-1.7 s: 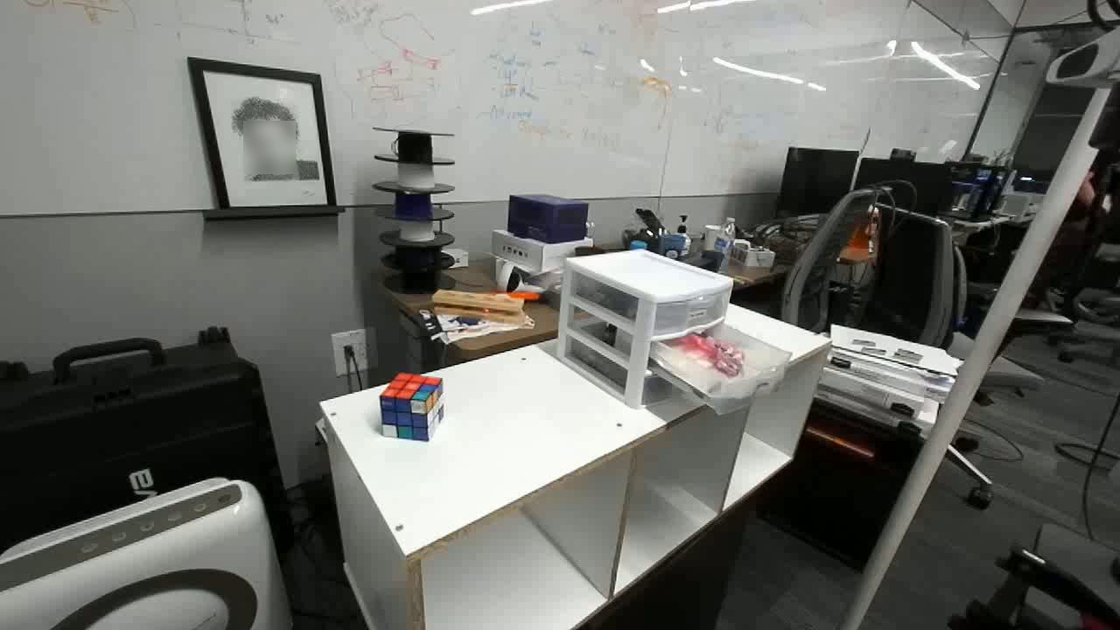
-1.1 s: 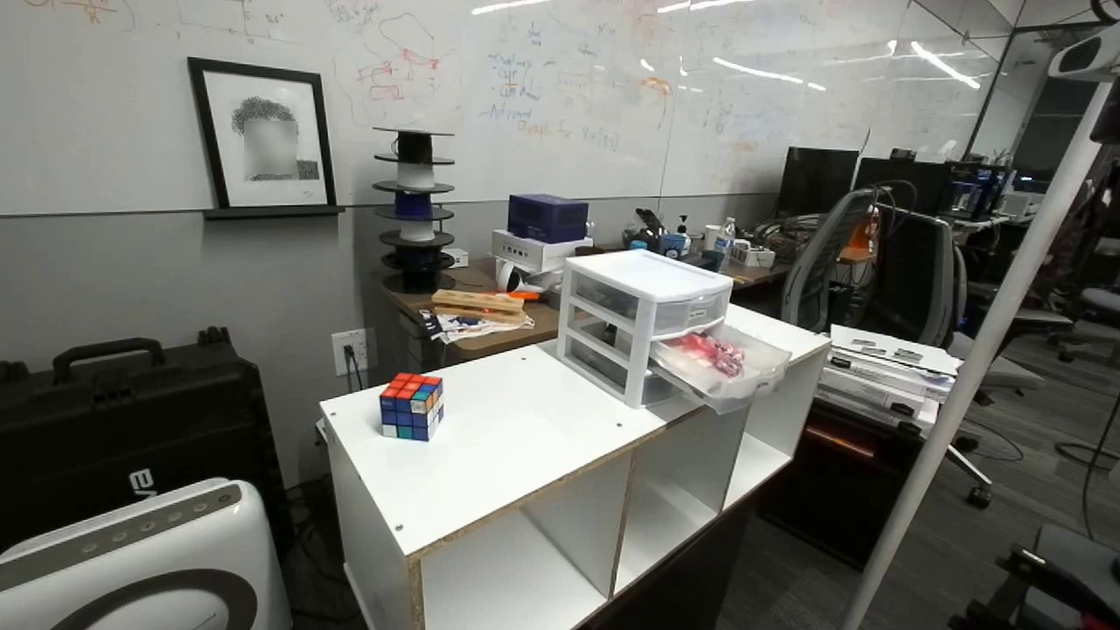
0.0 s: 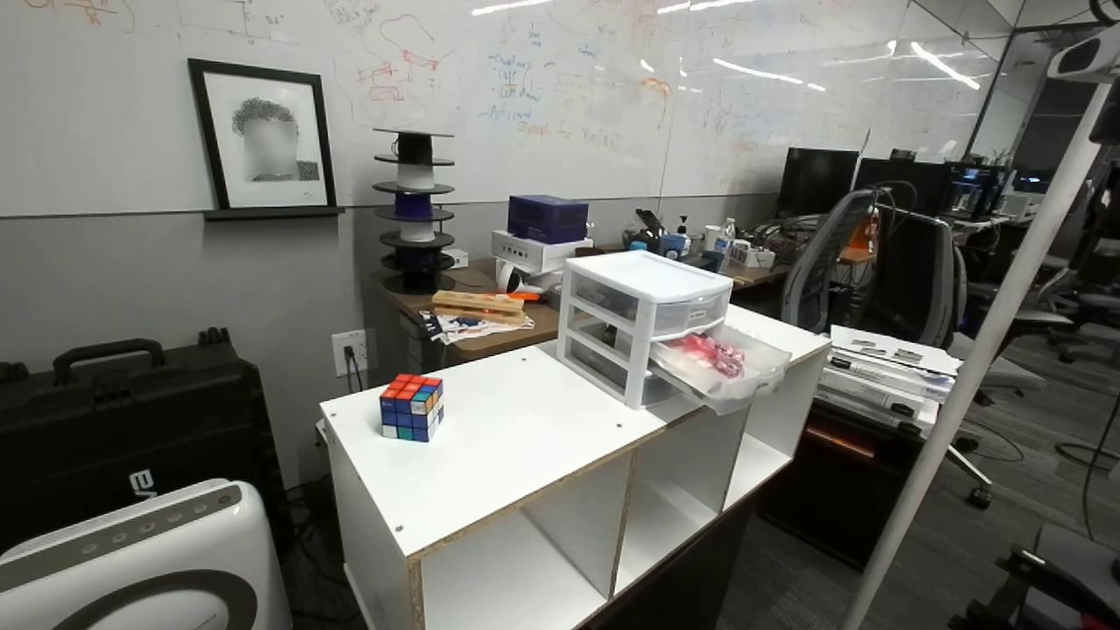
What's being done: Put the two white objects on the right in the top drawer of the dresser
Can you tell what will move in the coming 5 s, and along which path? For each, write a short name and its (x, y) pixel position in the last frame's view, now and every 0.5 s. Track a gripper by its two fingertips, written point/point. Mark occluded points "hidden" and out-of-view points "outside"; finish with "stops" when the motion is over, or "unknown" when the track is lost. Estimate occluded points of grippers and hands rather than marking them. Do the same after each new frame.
gripper: (1082, 271)/(1091, 282) (1082, 271)/(1091, 282) (1080, 274)/(1091, 285) (980, 218)/(979, 221) (871, 217)/(852, 217) (778, 241)/(749, 241) (739, 260)/(703, 259) (702, 292)/(666, 290) (684, 324)/(649, 323) (680, 329)/(656, 328) (690, 331)/(668, 332)

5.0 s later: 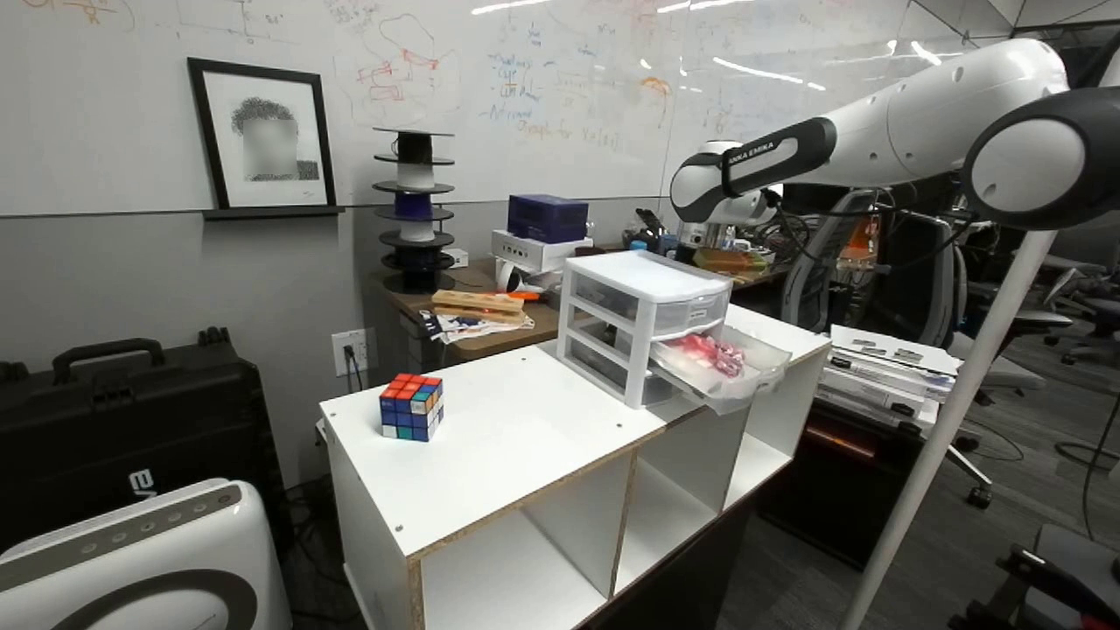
white tape roll: hidden hidden hidden (753, 293) (775, 290) (808, 322) (794, 382) (768, 353) (771, 303) (765, 332) (739, 358)
gripper: (690, 331)/(668, 332) (712, 292)/(692, 294) (720, 280)/(707, 283) (744, 290)/(741, 298) (763, 285)/(762, 296) (792, 314)/(798, 330) (763, 372)/(773, 398) (746, 330)/(751, 357) (760, 281)/(753, 302) (760, 317)/(750, 336) (735, 345)/(724, 364)

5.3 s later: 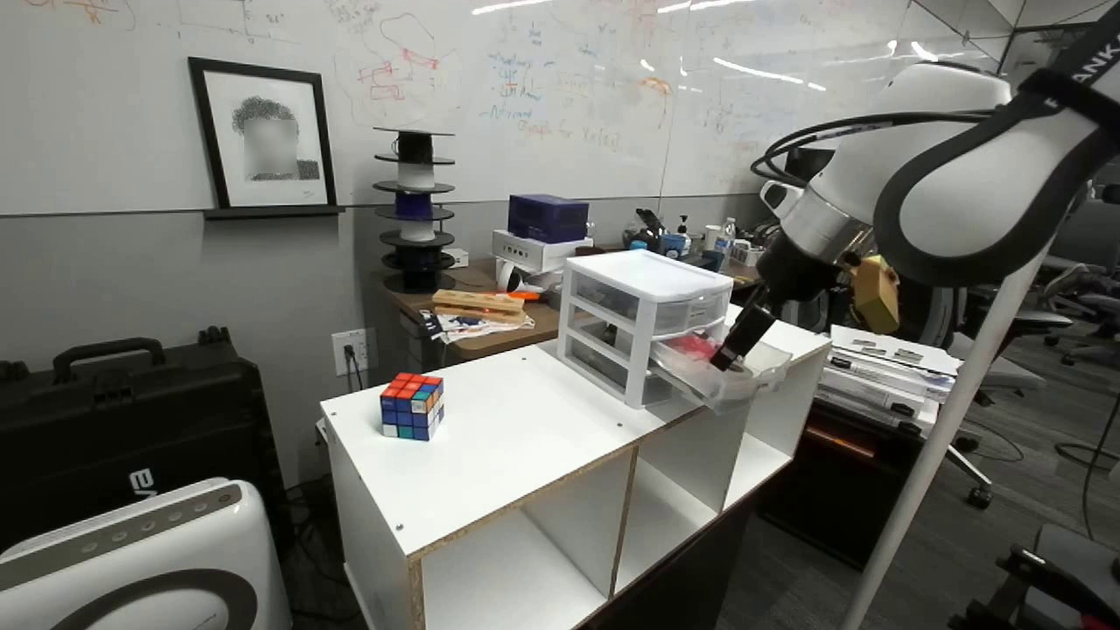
small whitish plastic bag: (733, 324) (733, 324) (733, 324) (733, 324) (733, 324) (733, 324) (733, 324) (733, 324) (735, 324) (743, 293) (779, 256)
gripper: (734, 337)/(717, 365) (766, 244)/(746, 264) (860, 220)/(853, 222) (834, 203)/(822, 203) (783, 273)/(769, 278) (781, 309)/(768, 318) (752, 325)/(739, 335) (749, 339)/(742, 347) (757, 333)/(756, 334) (760, 297)/(760, 297) (803, 260)/(803, 260)

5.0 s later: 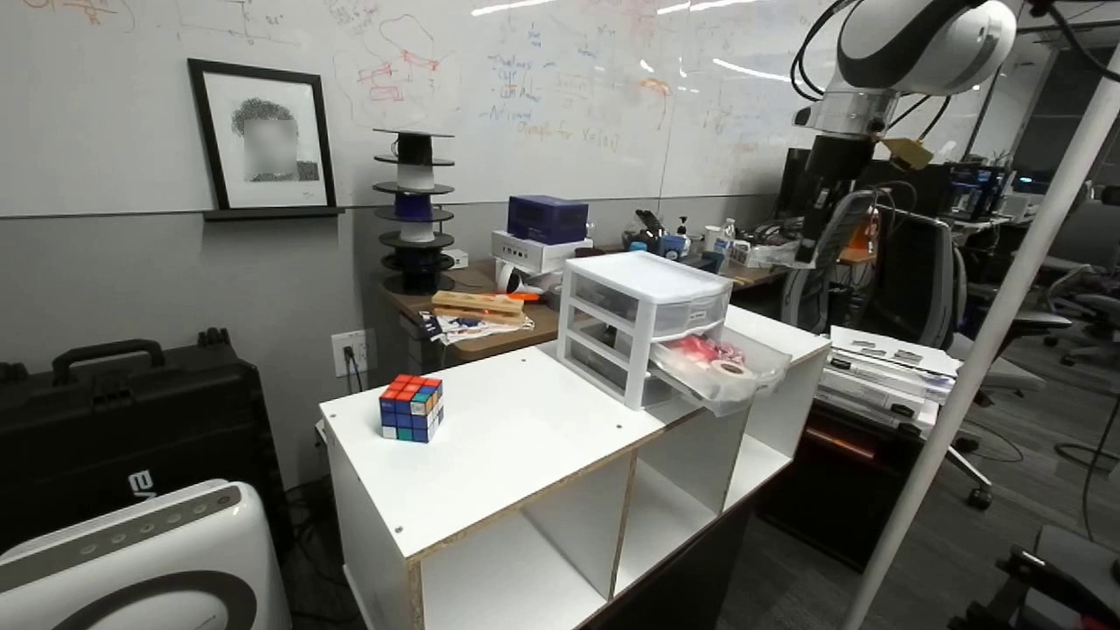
small whitish plastic bag: (779, 256) (829, 297) (814, 330) (786, 329) (761, 329) (731, 331) (734, 333) (737, 334) (737, 353) stops
gripper: (803, 260)/(803, 260) (882, 303)/(882, 303) (836, 337)/(836, 337) (809, 337)/(810, 337) (804, 337)/(804, 338) (732, 344)/(732, 345) (718, 340)/(717, 341) (760, 341)/(760, 341) (752, 342)/(751, 350) (765, 301)/(763, 327) (845, 290)/(848, 317)

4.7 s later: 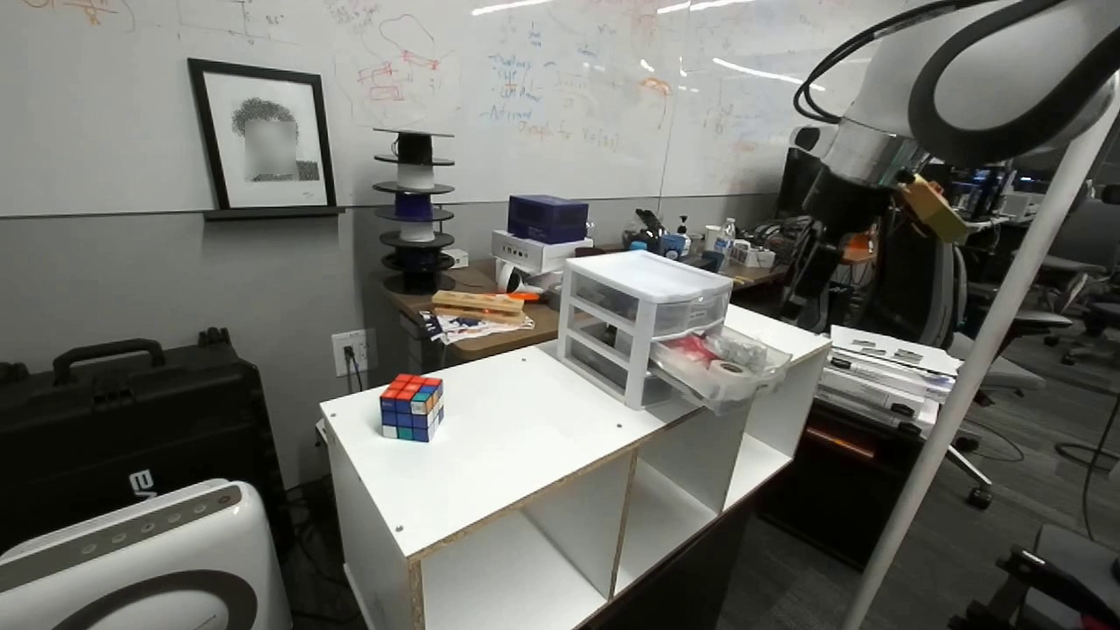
white tape roll: (730, 369) (730, 369) (730, 369) (730, 369) (730, 369) (725, 367) (707, 357) (688, 350) (670, 347) stops
small whitish plastic bag: (740, 355) (740, 355) (740, 355) (740, 355) (740, 355) (736, 352) (719, 343) (701, 338) (684, 334) stops
clear plastic drawer: (707, 360) (707, 360) (707, 360) (707, 360) (707, 360) (701, 357) (684, 349) (667, 341) (653, 334) stops
gripper: (786, 287)/(784, 316) (865, 303)/(867, 328) (874, 355)/(864, 375) (842, 415)/(829, 432) (786, 436)/(783, 441) (764, 421)/(764, 421) (747, 393)/(747, 393) (715, 382)/(715, 382) (694, 377)/(693, 377) (694, 377)/(694, 377) (724, 363)/(724, 363)

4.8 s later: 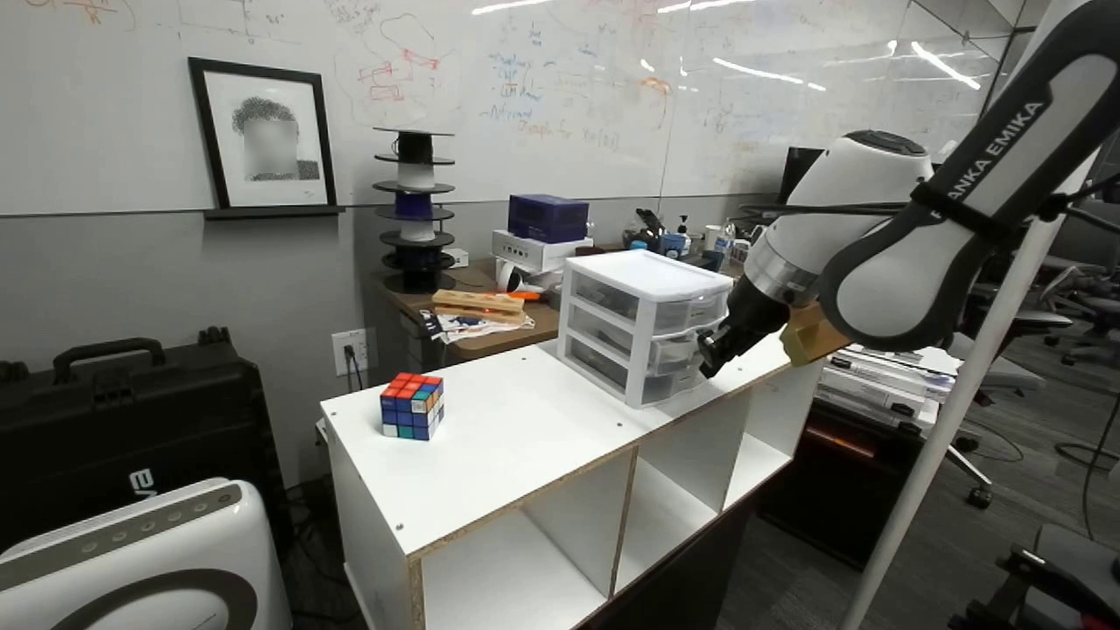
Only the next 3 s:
gripper: (707, 373)/(706, 373) (731, 348)/(731, 348) (724, 352)/(724, 352) (716, 344)/(716, 344) (709, 340)/(709, 340) (723, 342)/(723, 342) (777, 334)/(776, 334)

